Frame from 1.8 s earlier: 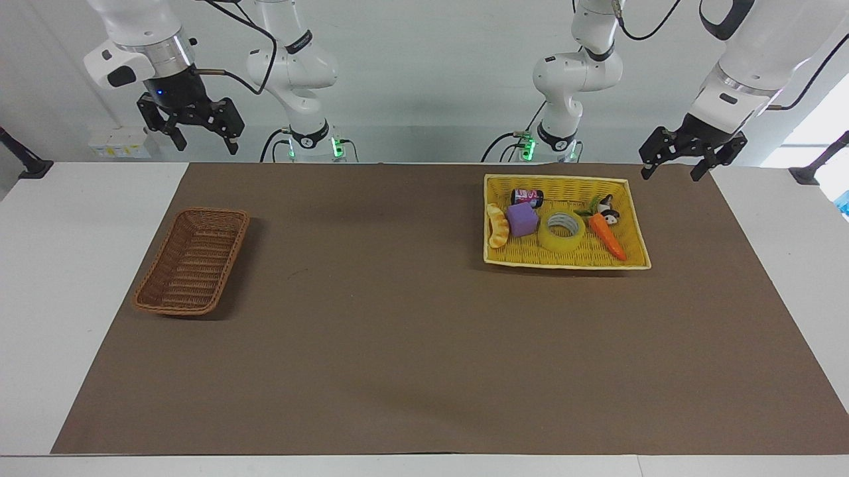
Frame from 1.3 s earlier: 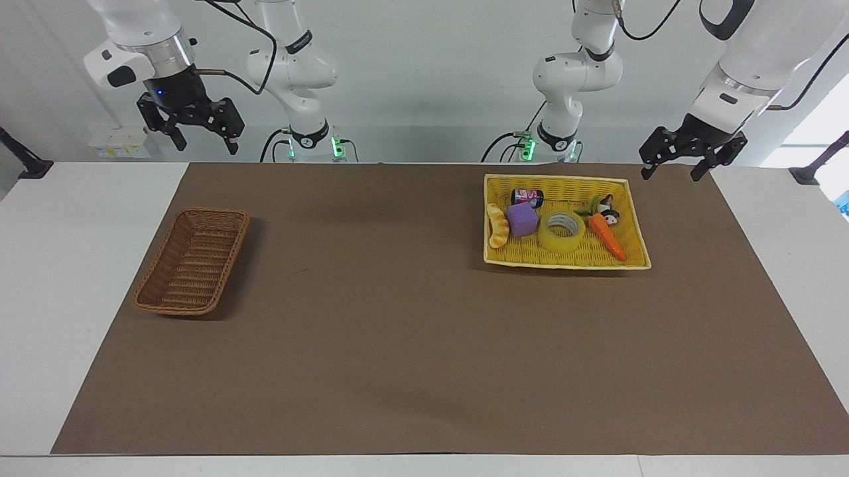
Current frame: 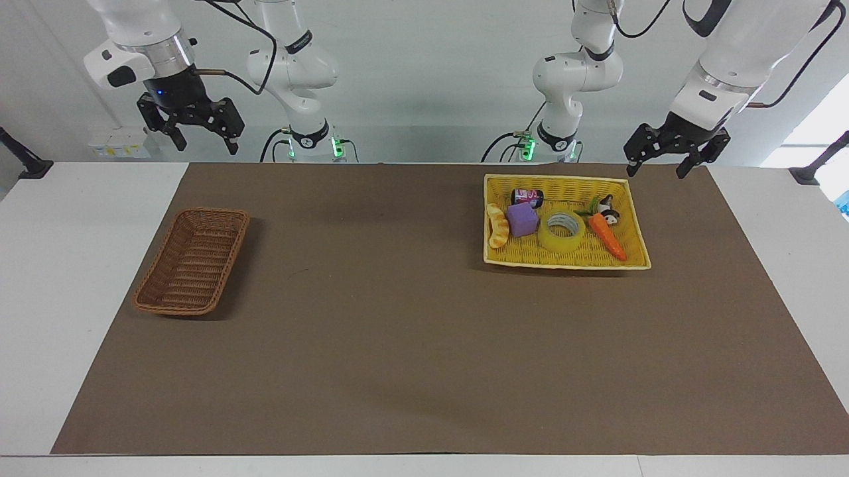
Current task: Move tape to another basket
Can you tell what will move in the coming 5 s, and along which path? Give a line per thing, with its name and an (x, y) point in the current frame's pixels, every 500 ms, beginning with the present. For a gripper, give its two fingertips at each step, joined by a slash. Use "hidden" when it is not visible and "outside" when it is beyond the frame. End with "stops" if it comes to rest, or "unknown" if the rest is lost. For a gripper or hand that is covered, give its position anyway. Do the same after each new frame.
yellow tape roll: (561, 232) (561, 232) (561, 232) (561, 232) (561, 232) (561, 232) (559, 236) (565, 231) (573, 220) (540, 203) (485, 183)
robot's left gripper: (632, 173)/(679, 174) (602, 172)/(647, 172) (591, 188)/(633, 187) (581, 206)/(620, 205) (572, 217)/(608, 218) (565, 235)/(591, 235) (570, 241)/(578, 241) (579, 236)/(587, 237) (595, 225)/(604, 225) (561, 210)/(570, 211) (498, 191)/(506, 193)
robot's right gripper: (185, 147)/(233, 150) (185, 147)/(233, 150) (185, 147)/(233, 150) (185, 147)/(233, 150) (185, 147)/(233, 150) (185, 147)/(233, 150) (185, 147)/(233, 150) (185, 147)/(233, 150) (185, 147)/(233, 150) (185, 147)/(234, 150) (258, 157)/(301, 148)

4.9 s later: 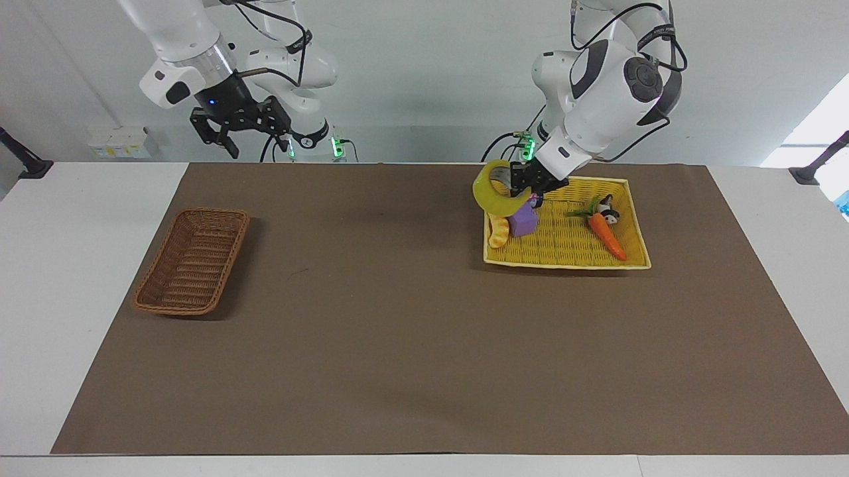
yellow tape roll: (501, 188) (435, 166) (390, 152) (374, 157) (368, 156) (364, 151) (361, 144) (344, 151) (267, 173) (219, 214) (204, 239)
robot's left gripper: (513, 196)/(522, 198) (447, 178)/(454, 181) (400, 165)/(408, 169) (379, 169)/(387, 173) (377, 167)/(384, 171) (369, 163)/(382, 170) (370, 147)/(396, 163) (412, 159)/(433, 170) (469, 191)/(493, 197) (572, 222)/(599, 218) (616, 207)/(659, 208)
robot's right gripper: (237, 154)/(282, 148) (311, 158)/(346, 140) (343, 156)/(371, 137) (346, 154)/(374, 136) (350, 153)/(372, 138) (353, 152)/(367, 143) (358, 149)/(358, 149) (349, 153)/(349, 153) (263, 177)/(263, 177) (214, 219)/(214, 219) (198, 245)/(198, 245)

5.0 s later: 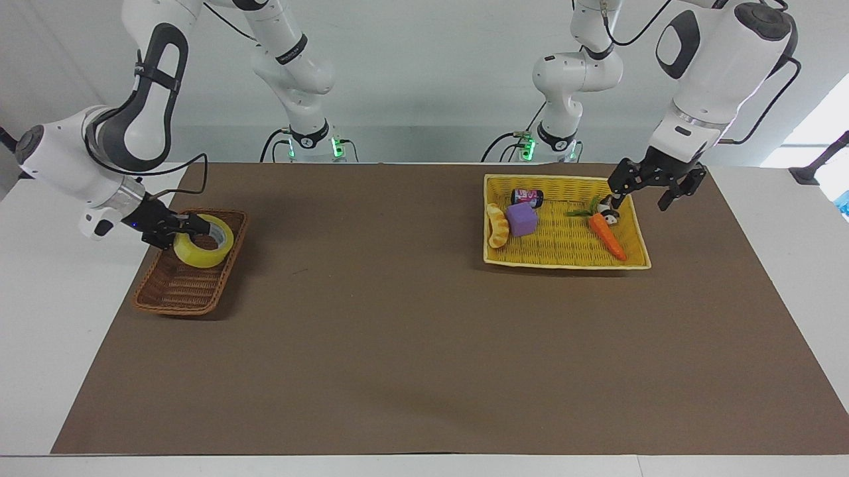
yellow tape roll: (203, 240) (199, 250) (193, 260) (189, 266) stops
robot's left gripper: (617, 206)/(661, 207) (632, 196)/(679, 198) (633, 198)/(680, 199) (637, 198)/(683, 199) (644, 196)/(691, 196) (650, 191)/(698, 191) (647, 189)/(695, 190) (648, 185)/(697, 186) (667, 186)/(714, 184) stops
robot's right gripper: (198, 246)/(198, 246) (193, 256)/(193, 256) (177, 262)/(199, 252) (139, 267)/(176, 254) (151, 242)/(198, 231) (196, 208)/(244, 203) (241, 184)/(288, 184) (218, 139)/(266, 143) (187, 133)/(231, 140) (185, 136)/(232, 137) (192, 133)/(238, 133)

